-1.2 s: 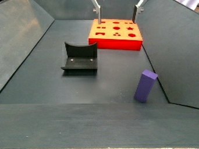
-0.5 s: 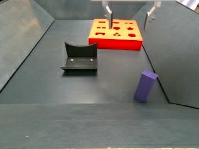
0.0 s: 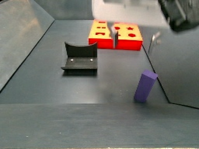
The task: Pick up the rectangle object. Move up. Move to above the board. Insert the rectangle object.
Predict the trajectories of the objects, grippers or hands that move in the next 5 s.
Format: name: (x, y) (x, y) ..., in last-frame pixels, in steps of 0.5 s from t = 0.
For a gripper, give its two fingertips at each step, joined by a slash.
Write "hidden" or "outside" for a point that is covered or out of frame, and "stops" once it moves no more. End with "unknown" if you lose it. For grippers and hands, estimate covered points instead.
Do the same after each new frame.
purple rectangular block: (146, 86) (146, 86) (146, 86) (146, 86) (146, 86) (145, 86) (145, 85) (148, 83) (151, 75) (169, 66) (183, 51)
gripper: (117, 45)/(147, 50) (123, 59)/(155, 68) (127, 73)/(159, 86) (127, 76)/(157, 90) (127, 77)/(157, 91) (138, 78)/(157, 87) (141, 77)/(154, 83) (143, 76)/(156, 82) (145, 68)/(159, 74) (160, 60)/(177, 66) (185, 44)/outside

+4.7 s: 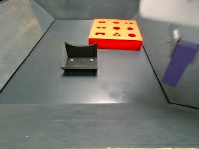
purple rectangular block: (180, 63) (185, 42) (190, 21) hidden hidden hidden hidden hidden (104, 1) (104, 4) (102, 8)
gripper: (171, 56)/(190, 62) (192, 36)/outside (181, 9)/outside outside outside outside outside outside outside outside (101, 6)/(108, 7)

